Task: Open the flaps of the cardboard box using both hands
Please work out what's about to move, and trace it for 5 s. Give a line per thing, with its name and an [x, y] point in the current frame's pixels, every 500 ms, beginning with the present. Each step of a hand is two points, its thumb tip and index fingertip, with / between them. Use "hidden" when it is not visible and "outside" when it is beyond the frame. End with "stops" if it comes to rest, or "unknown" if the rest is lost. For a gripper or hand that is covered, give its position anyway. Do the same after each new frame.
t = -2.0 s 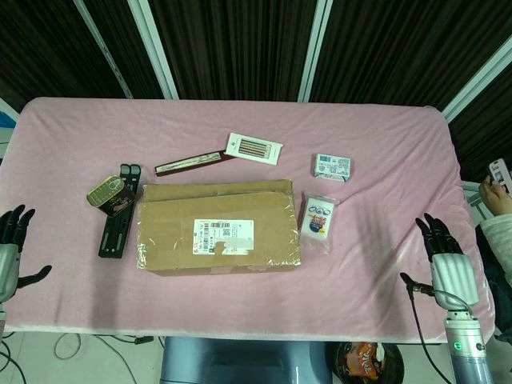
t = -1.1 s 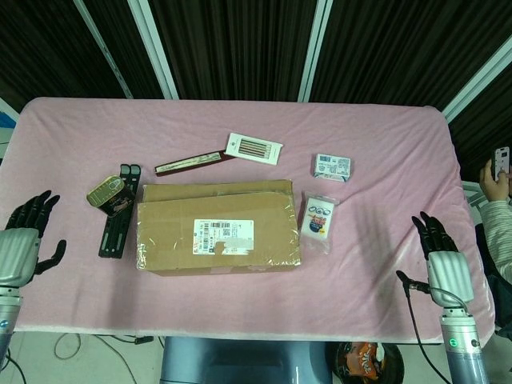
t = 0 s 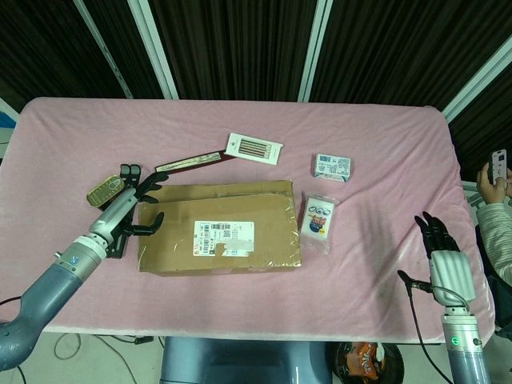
brown cardboard box: [219, 229] [219, 229] [219, 229] [219, 229] [220, 231] [224, 235] [230, 238] [232, 238] [232, 248] [231, 257] [230, 249]
left robot hand: [162, 214]/[167, 176] [162, 213]/[168, 175] [164, 214]/[169, 178] [163, 214]/[168, 178] [174, 218]/[182, 181] [183, 235]/[200, 193] [192, 255]/[216, 210] [195, 272]/[225, 225] [197, 293]/[232, 247] [192, 312]/[225, 255] [150, 290]/[163, 219]

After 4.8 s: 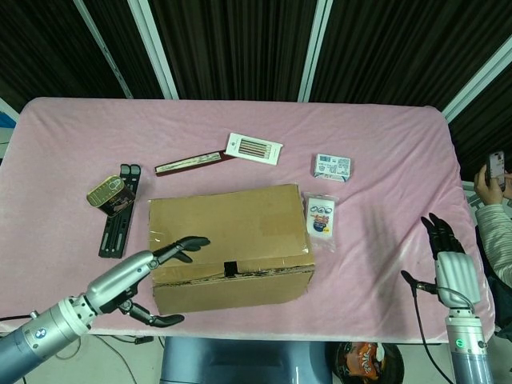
brown cardboard box: [230, 249] [230, 249] [230, 249] [230, 249] [230, 249] [230, 249] [229, 248] [229, 247] [228, 243] [227, 232] [227, 233]
left robot hand: [183, 318]/[210, 242] [99, 249]/[93, 184] [62, 241]/[38, 179] [59, 238]/[35, 177] [57, 235]/[31, 173] [55, 234]/[29, 172] [54, 233]/[27, 171] [54, 232]/[25, 170] stops
right robot hand: [402, 271]/[422, 218] [401, 264]/[422, 207] [352, 258]/[366, 192] [299, 264]/[299, 198] [286, 263]/[285, 200] [280, 264]/[279, 204] [276, 251]/[280, 189] [274, 228]/[283, 160] [270, 181]/[285, 108] [262, 160]/[280, 91] [262, 157]/[281, 91]

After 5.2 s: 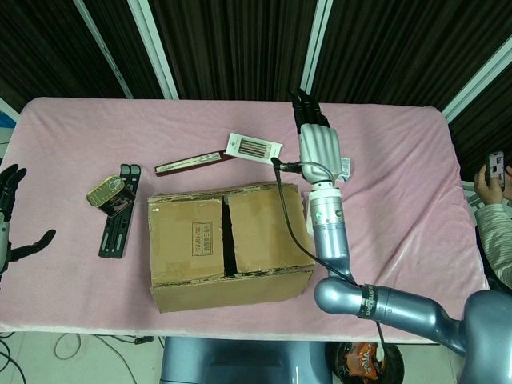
left robot hand: [54, 231]/[26, 170] [67, 235]/[47, 174] [85, 240]/[80, 180] [155, 225]/[180, 197] [205, 230]/[229, 219] [220, 231]/[242, 223] [223, 231]/[244, 225] [224, 227]/[244, 223] [222, 223]/[243, 218] [218, 224]/[240, 215] [204, 225]/[229, 212]
right robot hand: [272, 159]/[290, 93] [366, 218]/[380, 156] [410, 258]/[427, 200] [417, 261]/[435, 207] [417, 262]/[436, 208] stops

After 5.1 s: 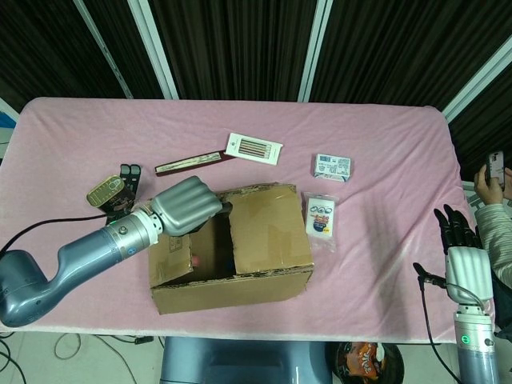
brown cardboard box: [229, 248] [229, 248] [226, 248] [220, 248] [217, 248] [222, 249] stops
left robot hand: [201, 226]/[226, 212] [180, 228]/[206, 214] [157, 231]/[182, 217] [126, 239]/[155, 220] [93, 250]/[124, 228] [74, 259]/[98, 219] [72, 263]/[72, 202] [60, 267]/[43, 208] [59, 266]/[40, 207] stops
right robot hand: [414, 264]/[434, 210] [414, 264]/[435, 210] [415, 263]/[437, 210] [415, 263]/[437, 210] [414, 264]/[436, 210] [412, 265]/[432, 210] [400, 256]/[415, 199] [351, 231]/[348, 185] [269, 216]/[242, 195] [232, 242]/[204, 225] [229, 249]/[206, 239]

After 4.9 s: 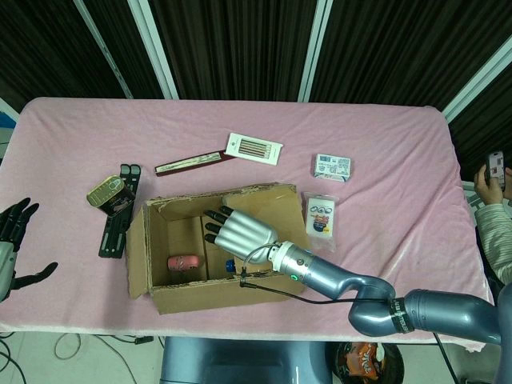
brown cardboard box: [222, 249] [222, 249] [222, 249] [226, 246] [226, 246] [226, 246] [226, 245] [226, 245] [226, 245] [228, 244] [231, 242]
left robot hand: [57, 263]/[38, 205] [58, 265]/[40, 206] [59, 266]/[42, 206] [61, 267]/[43, 207] [62, 267]/[44, 207] [63, 268]/[45, 208] [64, 269]/[46, 208] stops
right robot hand: [230, 248]/[206, 238] [226, 255]/[206, 244] [234, 254]/[218, 242] [239, 249]/[223, 239] [236, 253]/[221, 242] [248, 240]/[233, 223] [260, 231]/[246, 214] [275, 220]/[260, 201] [295, 211]/[278, 190] [316, 205]/[297, 183] [337, 200]/[312, 176]

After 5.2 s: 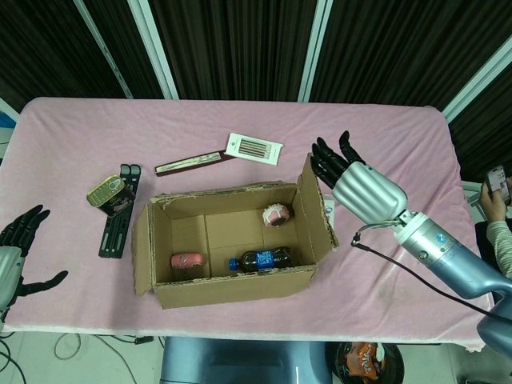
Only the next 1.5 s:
right robot hand: [344, 198]/[318, 174] [366, 193]/[343, 168] [387, 185]/[364, 157] [410, 177]/[387, 144]

